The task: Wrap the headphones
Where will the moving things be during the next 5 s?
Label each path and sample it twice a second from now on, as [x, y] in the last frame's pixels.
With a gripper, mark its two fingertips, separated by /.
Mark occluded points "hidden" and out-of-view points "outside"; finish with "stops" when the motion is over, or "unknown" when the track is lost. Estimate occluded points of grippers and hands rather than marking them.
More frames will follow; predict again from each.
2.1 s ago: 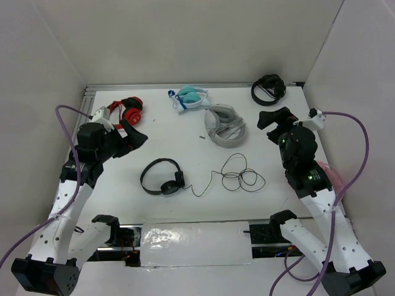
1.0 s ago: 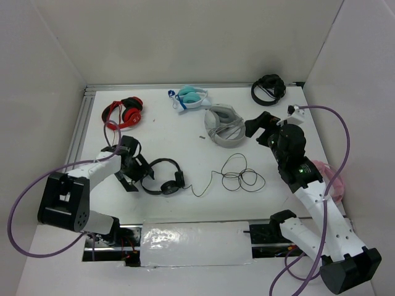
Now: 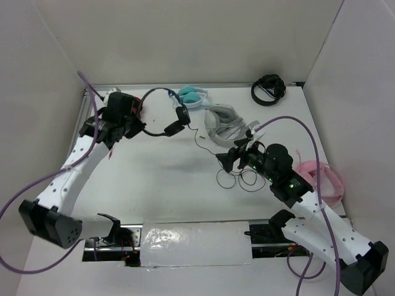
black wired headphones: [165, 113] [158, 81] [159, 78] [153, 69] [141, 56] [127, 53] [101, 56] [81, 53] [115, 59] [146, 69] [154, 84]
robot's left gripper: [143, 127]/[143, 127] [133, 88]/[133, 88] [136, 77]/[136, 77] [130, 81]/[130, 81] [119, 69]/[119, 69] [105, 64]/[105, 64] [83, 78]/[83, 78] [69, 75]/[69, 75] [104, 79]/[104, 79] [132, 76]/[132, 76] [132, 83]/[132, 83]
robot's right gripper: [217, 153]/[234, 141] [208, 158]/[224, 146] [194, 167]/[207, 158] [216, 149]/[236, 147] [195, 171]/[208, 158] [196, 146]/[196, 146] [269, 127]/[269, 127] [253, 139]/[266, 141] [221, 147]/[238, 139] [190, 158]/[201, 142] [171, 140]/[173, 135]

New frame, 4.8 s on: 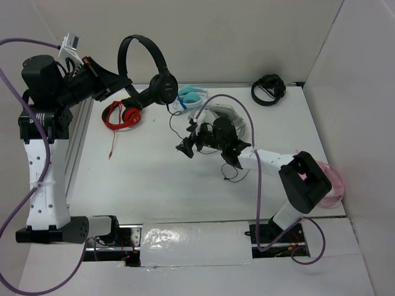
black wired headphones: [149, 75] [163, 101] [200, 152] [186, 113] [155, 70] [150, 66] [147, 69] [151, 100] [183, 149] [203, 166] [194, 148]
robot's left gripper: [131, 80]/[131, 80] [144, 91]/[144, 91] [185, 132]/[185, 132] [165, 107]/[165, 107] [133, 79]/[133, 79] [126, 83]/[126, 83] [126, 83]/[126, 83] [127, 104]/[127, 104] [168, 130]/[168, 130] [188, 153]/[188, 153] [174, 145]/[174, 145]
robot's right gripper: [176, 147]/[185, 130] [181, 131]/[181, 131] [220, 100]/[220, 100] [223, 115]/[241, 110] [210, 146]/[226, 136] [187, 159]/[203, 149] [165, 143]/[180, 135] [189, 140]/[189, 140] [218, 144]/[218, 144] [229, 117]/[229, 117] [224, 129]/[224, 129]

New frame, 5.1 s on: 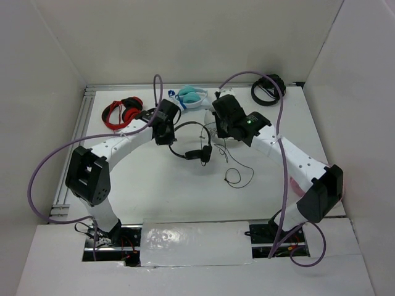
black wired headphones: [192, 144] [191, 135] [183, 127] [176, 109] [172, 95] [172, 91] [173, 97] [175, 112] [179, 114] [166, 91] [165, 93]
robot's left gripper: [170, 144]/[170, 144] [170, 140]/[170, 140] [162, 134]/[162, 134] [158, 126]/[158, 126] [153, 108]/[153, 108] [153, 102]/[153, 102] [156, 103]/[156, 103] [155, 114]/[155, 114] [161, 127]/[161, 127] [139, 97]/[139, 97] [149, 104]/[149, 104]
robot's right gripper: [222, 130]/[222, 130] [186, 141]/[186, 141] [175, 159]/[177, 156] [164, 158]/[174, 147] [167, 168]/[180, 155] [180, 162]/[194, 151] [180, 148]/[183, 145] [202, 132]/[202, 132] [227, 112]/[227, 112] [222, 146]/[222, 146] [214, 145]/[214, 145]

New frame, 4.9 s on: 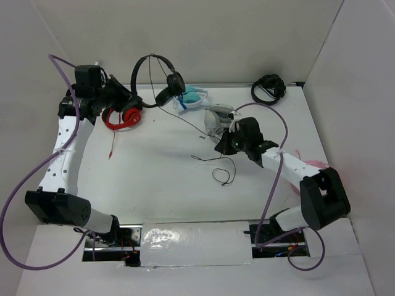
black wired headphones: [159, 83] [179, 123] [195, 154] [191, 136] [185, 124] [183, 115] [180, 109] [178, 108] [178, 107] [175, 114] [176, 133]
robot's left gripper: [141, 99]/[141, 99] [165, 122]/[165, 122] [173, 144]/[173, 144] [168, 132]/[168, 132] [161, 128]/[161, 128] [162, 125]/[162, 125] [157, 120]/[157, 120] [156, 119]/[156, 119] [155, 116]/[155, 116] [152, 115]/[152, 115] [152, 122]/[152, 122]
robot's right gripper: [216, 148]/[216, 148] [219, 119]/[219, 119] [222, 113]/[222, 113] [207, 130]/[207, 130] [192, 150]/[192, 146] [170, 162]/[173, 154] [178, 158]/[189, 148] [192, 167]/[204, 155] [197, 167]/[209, 157] [215, 149]/[215, 149] [238, 143]/[238, 143]

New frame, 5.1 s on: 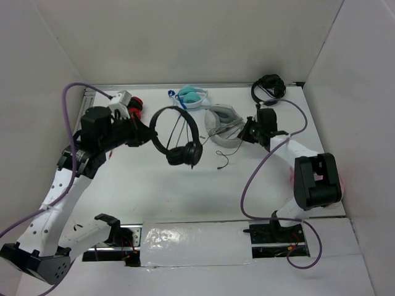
black wired headphones: [177, 138] [197, 166] [193, 164] [190, 151] [188, 137] [184, 123] [179, 113] [177, 108] [177, 108] [177, 108] [172, 105]
robot's left gripper: [157, 132]/[157, 132] [179, 156]/[179, 156] [175, 162]/[175, 162] [169, 152]/[169, 152] [170, 144]/[170, 144] [163, 130]/[163, 130] [160, 125]/[160, 125] [158, 118]/[158, 118] [157, 115]/[157, 115] [158, 116]/[158, 116] [151, 109]/[151, 109]
robot's right gripper: [239, 136]/[239, 136] [241, 107]/[241, 107] [233, 105]/[233, 105] [203, 132]/[203, 132] [171, 160]/[171, 159] [172, 180]/[173, 176] [179, 178]/[184, 172] [188, 171]/[196, 164] [177, 174]/[191, 162] [164, 165]/[180, 155] [185, 163]/[185, 163]

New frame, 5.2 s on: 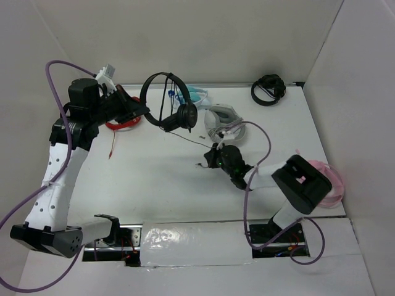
black wired headphones: [170, 104] [177, 128] [188, 145] [193, 147] [190, 137] [187, 129] [181, 124] [172, 126] [160, 131] [162, 138] [162, 139]
robot's left gripper: [148, 109]/[148, 109] [159, 125]/[159, 125] [173, 149]/[173, 149] [171, 145]/[171, 145] [169, 144]/[169, 144] [167, 138]/[167, 138] [163, 137]/[163, 137] [153, 135]/[153, 135] [143, 145]/[143, 145] [144, 151]/[144, 151] [139, 154]/[147, 147]
robot's right gripper: [205, 155]/[205, 155] [225, 137]/[225, 137] [225, 115]/[225, 115] [204, 139]/[204, 139] [181, 159]/[182, 158] [176, 164]/[182, 160] [185, 165]/[200, 158] [195, 162]/[213, 157] [209, 152]/[226, 150] [213, 151]/[230, 150] [214, 151]/[231, 150]

